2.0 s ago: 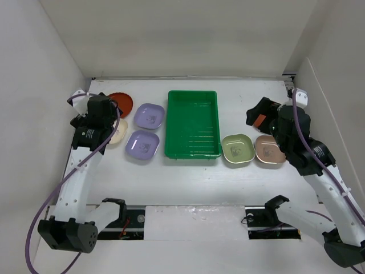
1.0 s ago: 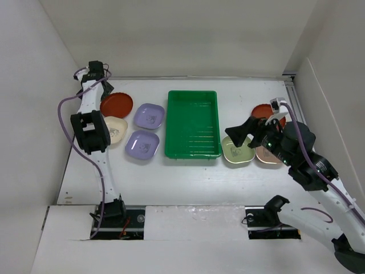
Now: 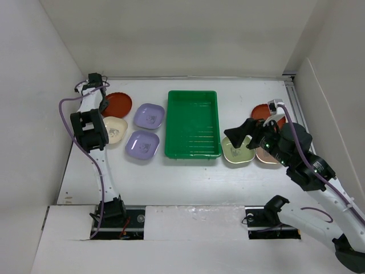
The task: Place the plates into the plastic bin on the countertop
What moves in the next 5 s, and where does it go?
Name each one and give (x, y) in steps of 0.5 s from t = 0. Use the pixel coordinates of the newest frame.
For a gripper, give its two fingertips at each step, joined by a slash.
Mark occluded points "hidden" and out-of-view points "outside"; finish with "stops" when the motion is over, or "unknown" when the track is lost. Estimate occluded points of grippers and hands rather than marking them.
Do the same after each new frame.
round red plate: (116, 105) (112, 99) (164, 100) (199, 108) (192, 116) stops
round red plate: (268, 118) (268, 118) (268, 118) (268, 118) (268, 118) (268, 118) (268, 118) (264, 116) (265, 104) (216, 88) (195, 114)
robot's left gripper: (99, 116)/(103, 112) (101, 110)/(101, 109) (112, 70)/(113, 69) (180, 109)/(181, 108) (173, 113)/(185, 109) (176, 100)/(197, 94) (174, 108)/(195, 102) (169, 106)/(189, 99) (162, 106)/(182, 97) (123, 72)/(140, 59) (116, 92)/(133, 83)
robot's right gripper: (225, 130)/(242, 127) (225, 129)/(242, 126) (234, 120)/(253, 122) (268, 107)/(284, 121) (285, 108)/(298, 124) (280, 118)/(291, 132) (277, 117)/(287, 129) (277, 118)/(284, 125) (280, 114)/(280, 114) (230, 95)/(230, 95) (211, 115)/(212, 115)

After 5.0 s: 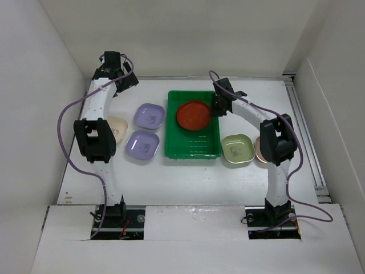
square purple plate: (149, 116) (149, 116) (149, 115) (150, 112) (153, 102) (190, 101) (196, 110) (195, 112) stops
square light green plate: (238, 148) (240, 148) (240, 148) (240, 148) (240, 148) (240, 148) (240, 148) (240, 148) (240, 148) (239, 147) (235, 136)
robot's left gripper: (117, 94)/(134, 85) (124, 100)/(139, 94) (135, 110)/(144, 108) (137, 115)/(139, 114) (136, 102)/(136, 101) (180, 93)/(181, 93) (183, 109)/(188, 108) (175, 91)/(195, 87) (171, 87)/(191, 82) stops
robot's right gripper: (210, 115)/(212, 115) (196, 98)/(213, 100) (189, 114)/(207, 114) (193, 110)/(210, 110) (215, 113)/(232, 116) (237, 128)/(254, 135) (240, 143)/(256, 152) (238, 153)/(254, 164) (241, 152)/(254, 164) (240, 156)/(246, 162) (246, 145)/(246, 145)

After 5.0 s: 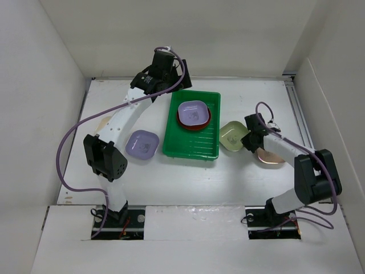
square light green plate: (234, 136) (225, 106) (204, 97) (195, 107) (194, 113) stops
square cream plate: (112, 130) (112, 130) (112, 130) (112, 130) (112, 130) (112, 130) (115, 125) (165, 110) (197, 106) (194, 112) (194, 112)
robot's left gripper: (170, 88)/(190, 83) (163, 89)/(183, 82) (131, 104)/(149, 93) (109, 128)/(127, 115) (104, 152)/(116, 135) (108, 156)/(116, 141) (109, 140)/(109, 139) (149, 92)/(150, 91) (183, 112)/(184, 111) (170, 108)/(189, 101) (156, 105)/(176, 96)
robot's right gripper: (246, 145)/(246, 145) (254, 112)/(254, 112) (215, 105)/(215, 105) (202, 103)/(217, 106) (196, 98)/(214, 100) (189, 123)/(205, 121) (203, 120)/(219, 119) (247, 134)/(262, 145) (255, 137)/(270, 151) (250, 141)/(266, 153) (253, 145)/(263, 153)

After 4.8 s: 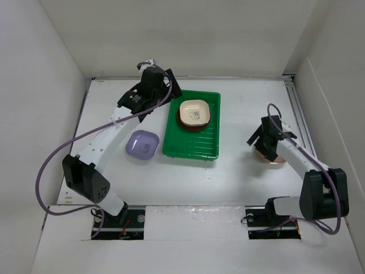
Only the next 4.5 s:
square brown plate: (271, 150) (265, 150) (234, 119) (198, 111) stops
square purple plate: (143, 145) (143, 145) (143, 145) (143, 145) (143, 145) (142, 141) (154, 104) (191, 100) (197, 108) (197, 110)
robot's left gripper: (160, 100)/(180, 90) (146, 118)/(165, 108) (120, 133)/(134, 117) (114, 139)/(130, 124) (116, 151)/(132, 137) (128, 155)/(130, 153) (135, 118)/(136, 117) (181, 113)/(181, 113) (186, 118)/(193, 101) (176, 93)/(192, 75)
robot's right gripper: (251, 145)/(265, 156) (255, 141)/(255, 141) (222, 103)/(222, 103) (187, 103)/(187, 103) (172, 96)/(192, 95) (180, 109)/(200, 106) (206, 112)/(225, 113) (224, 112)/(242, 115) (229, 116)/(248, 119) (237, 117)/(256, 121)

